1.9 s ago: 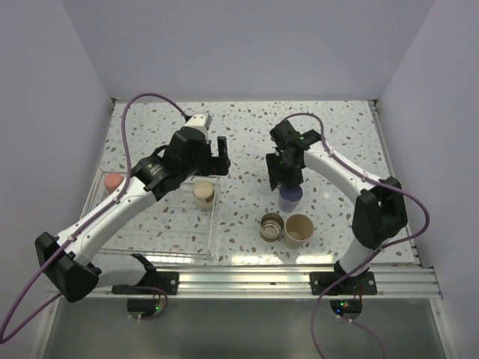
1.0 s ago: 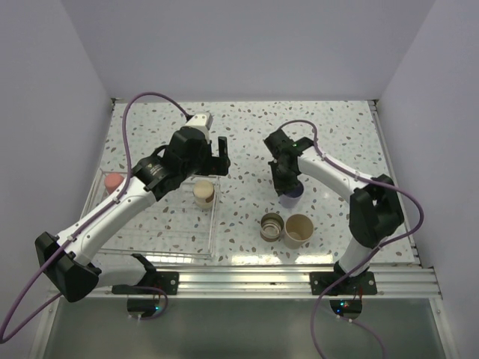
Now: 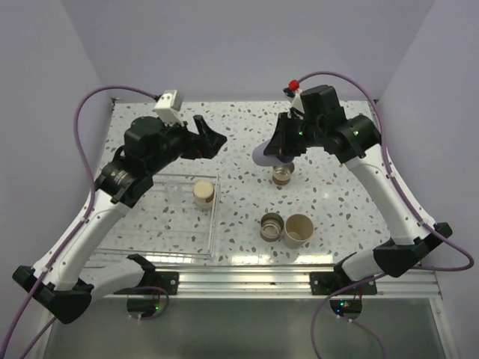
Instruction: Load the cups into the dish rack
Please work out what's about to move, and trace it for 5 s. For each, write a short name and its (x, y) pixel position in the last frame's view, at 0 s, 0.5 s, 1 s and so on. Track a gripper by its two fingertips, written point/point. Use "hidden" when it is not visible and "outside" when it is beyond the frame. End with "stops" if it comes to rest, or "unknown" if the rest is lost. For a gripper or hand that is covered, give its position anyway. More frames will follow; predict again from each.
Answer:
lavender plastic cup: (271, 152) (221, 139) (213, 126) (209, 126) (206, 129) (205, 132) (203, 134) (182, 153) (159, 172) (146, 191) (147, 196)
robot's left gripper: (200, 136)/(225, 137) (193, 135)/(208, 144) (183, 135)/(197, 147) (179, 131)/(191, 144) (186, 125)/(197, 138) (189, 119)/(199, 131) (190, 120)/(196, 129) (174, 119)/(186, 121) (143, 153)/(164, 146) (128, 187)/(148, 179) (132, 188)/(150, 180)
robot's right gripper: (266, 151)/(267, 152) (224, 131)/(224, 132) (224, 118)/(224, 119) (224, 117)/(223, 118) (219, 125)/(218, 126) (218, 127)/(217, 128) (218, 125)/(214, 131) (228, 127)/(237, 137) (251, 155)/(273, 157) (253, 160)/(274, 161) (253, 163)/(275, 164)

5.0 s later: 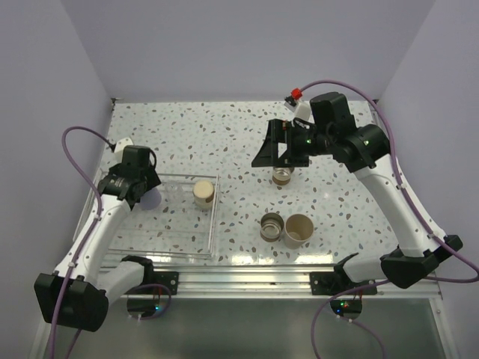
cream metal cup with brown band: (282, 171) (282, 171) (282, 171) (282, 171) (282, 171) (282, 171) (278, 133) (251, 125) (227, 121) (205, 123) (196, 134)
robot's left gripper: (132, 187)/(150, 179) (133, 184)/(151, 176) (129, 186)/(156, 175) (127, 161)/(155, 149) (142, 164)/(168, 154) (143, 168)/(169, 160) (148, 167)/(173, 159) (166, 145)/(186, 146) (175, 144)/(185, 147) (185, 130)/(189, 139) (186, 124)/(189, 134)
robot's right gripper: (253, 163)/(275, 164) (254, 166)/(276, 166) (255, 166)/(278, 167) (266, 161)/(292, 163) (278, 164)/(302, 164) (292, 175)/(298, 175) (288, 142)/(290, 142) (253, 133)/(254, 134) (226, 131)/(225, 132) (203, 133)/(203, 135) (195, 145)/(195, 147)

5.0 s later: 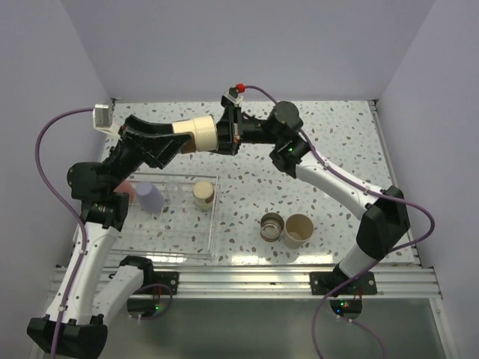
cream metal cup with brown band: (195, 135) (195, 135) (186, 141) (159, 155) (142, 191) (139, 215) (143, 227) (146, 226) stops
robot's left gripper: (186, 125)/(189, 133) (186, 125)/(191, 131) (182, 133)/(190, 135) (135, 155)/(154, 145) (114, 195)/(134, 180) (119, 213)/(138, 199) (128, 225)/(147, 213) (130, 223)/(148, 211) (129, 223)/(149, 210) (127, 224)/(150, 208) (116, 195)/(142, 178)
robot's right gripper: (195, 145)/(195, 146) (193, 138)/(192, 150) (225, 158)/(231, 171) (241, 181)/(253, 191) (241, 185)/(254, 195) (242, 187)/(255, 197) (242, 189)/(256, 199) (244, 192)/(257, 201) (245, 194)/(258, 203) (245, 194)/(258, 203) (250, 197)/(266, 202)

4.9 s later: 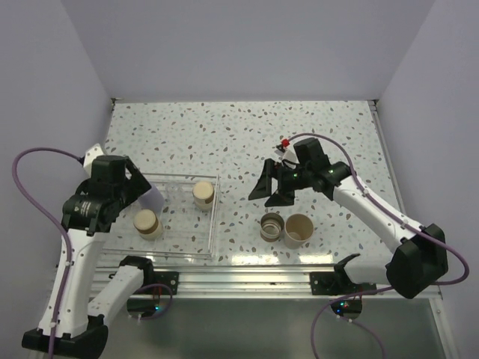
cream metal cup with brown band: (272, 227) (272, 227) (271, 226) (269, 224) (252, 195) (229, 167) (213, 159) (208, 151) (208, 151) (206, 150) (203, 152)
robot's left gripper: (118, 200)/(143, 183) (110, 174)/(138, 159) (105, 169)/(136, 157) (99, 169)/(132, 158) (104, 166)/(137, 157) (145, 155)/(172, 153) (180, 154)/(194, 157) (185, 151)/(194, 158) (186, 146)/(192, 154) (189, 144)/(194, 153) (191, 144)/(195, 150)
robot's right gripper: (249, 198)/(264, 204) (251, 211)/(269, 208) (253, 227)/(268, 223) (258, 229)/(260, 229) (242, 198)/(244, 198) (225, 161)/(227, 161) (214, 157)/(215, 158) (212, 146)/(212, 147) (214, 146)/(213, 147) (211, 145)/(211, 146) (207, 146)/(207, 147)

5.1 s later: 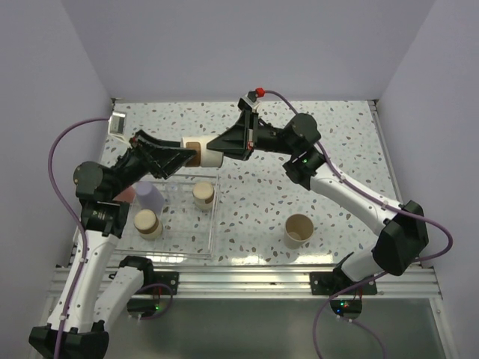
cream metal cup with brown band: (202, 152) (202, 156) (190, 182) (179, 209) (171, 219) (167, 219) stops
robot's left gripper: (191, 144)/(194, 149) (190, 148)/(196, 152) (170, 160)/(185, 163) (161, 201)/(179, 200) (155, 212)/(174, 209) (152, 214)/(171, 209) (153, 217)/(172, 211) (153, 216)/(173, 211) (155, 218)/(175, 213) (153, 218)/(177, 212) (153, 189)/(177, 183)
robot's right gripper: (207, 147)/(206, 148) (208, 140)/(207, 156) (251, 148)/(264, 156) (258, 172)/(276, 178) (256, 173)/(275, 179) (256, 173)/(275, 179) (257, 174)/(276, 179) (257, 175)/(277, 180) (259, 176)/(279, 180) (262, 180)/(282, 184) (268, 204)/(291, 200)

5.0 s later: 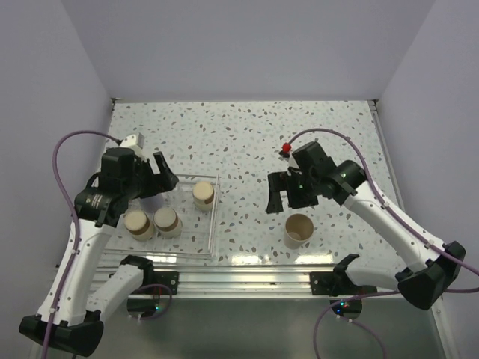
tall beige cup: (299, 230) (299, 230) (299, 230) (300, 230) (289, 208) (263, 167) (243, 138) (236, 126) (238, 128) (224, 138) (221, 139)
robot's left gripper: (152, 185)/(177, 179) (155, 177)/(179, 171) (156, 176)/(180, 170) (154, 175)/(178, 170) (151, 172)/(176, 168) (153, 148)/(180, 146) (186, 128)/(202, 133) (202, 127)/(206, 137) (205, 124)/(205, 134) stops
robot's right gripper: (269, 210)/(292, 206) (284, 230)/(302, 227) (281, 236)/(292, 233) (286, 233)/(288, 233) (278, 213)/(280, 212) (256, 161)/(258, 161) (253, 131)/(254, 132) (254, 118)/(254, 119) (259, 120)/(258, 121) (243, 131)/(242, 132) (241, 131)/(240, 132)

